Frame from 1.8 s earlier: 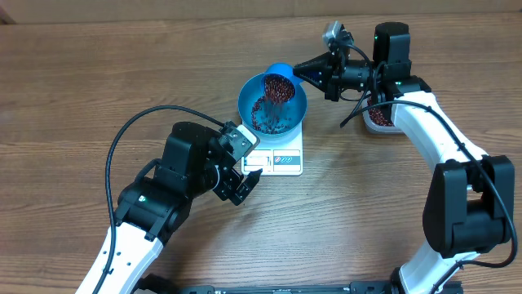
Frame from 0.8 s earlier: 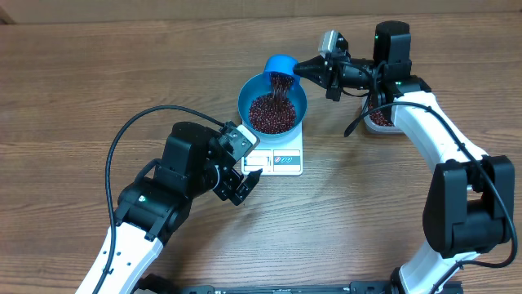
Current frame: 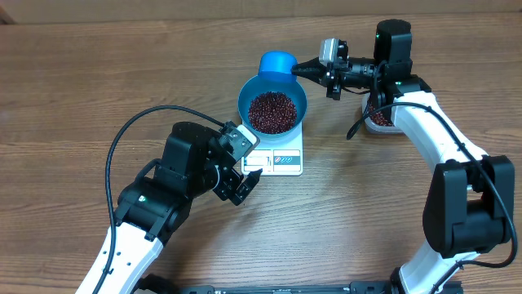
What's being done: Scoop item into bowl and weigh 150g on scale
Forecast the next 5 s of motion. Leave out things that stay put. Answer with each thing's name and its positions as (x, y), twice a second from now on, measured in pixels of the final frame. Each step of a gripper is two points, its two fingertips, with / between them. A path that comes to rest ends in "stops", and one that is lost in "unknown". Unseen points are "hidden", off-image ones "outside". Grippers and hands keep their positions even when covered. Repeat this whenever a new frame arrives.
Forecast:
blue plastic scoop: (281, 67) (278, 60) (290, 38) (311, 33) (327, 30) hidden hidden hidden hidden (398, 110) (394, 109)
robot's right gripper: (294, 68)/(294, 68) (295, 52)/(295, 52) (320, 21)/(320, 21) (336, 9)/(336, 9) (358, 18)/(358, 18) (395, 38)/(395, 38) (416, 53)/(416, 53) (405, 74)/(405, 74) (404, 80)/(404, 80) (392, 87)/(392, 87) (388, 87)/(388, 87)

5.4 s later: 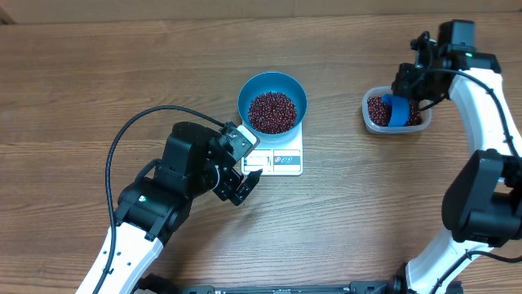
blue plastic scoop: (397, 109) (396, 108) (395, 108) (400, 107) (404, 106) (397, 100) (384, 91) (363, 84) (351, 80) (345, 75) (336, 72)
robot's right gripper: (395, 88)/(395, 88) (398, 87)/(398, 87) (401, 88)/(401, 88) (417, 89)/(417, 89) (419, 89)/(419, 89) (424, 84)/(424, 84) (414, 75)/(414, 75) (375, 64)/(375, 64) (373, 62)/(373, 62) (366, 53)/(366, 53) (361, 50)/(361, 50)

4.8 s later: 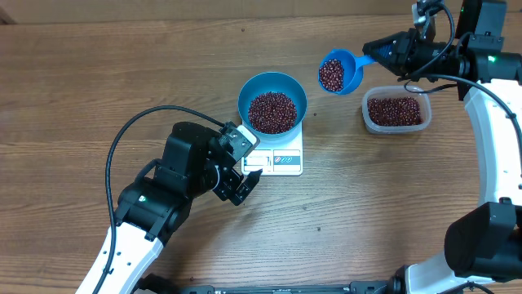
blue plastic scoop: (343, 70) (326, 74) (311, 77) (303, 79) (295, 82) (291, 86) (286, 90) (282, 93) stops
robot's right gripper: (365, 50)/(365, 50) (354, 51)/(354, 51) (325, 55)/(325, 55) (309, 59)/(309, 59) (302, 60)/(302, 60) (286, 70)/(286, 70) (286, 70)/(286, 70) (283, 71)/(283, 71) stops

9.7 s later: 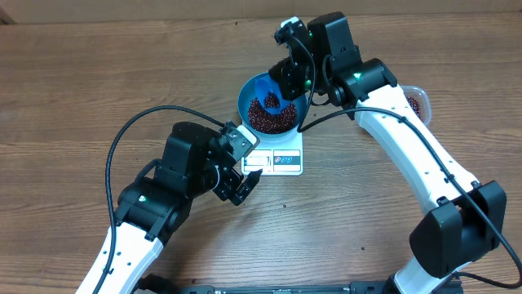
blue plastic scoop: (272, 94) (275, 91) (278, 87) (280, 85) (279, 86) (279, 87) (280, 87) (281, 87) (283, 85) stops
robot's right gripper: (274, 72)/(274, 72) (284, 62)/(284, 62) (285, 65)/(285, 65) (285, 68)/(285, 68) (283, 69)/(283, 69) (282, 67)/(282, 67) (284, 66)/(284, 66) (284, 68)/(284, 68) (284, 67)/(284, 67) (289, 65)/(289, 65) (289, 64)/(289, 64)

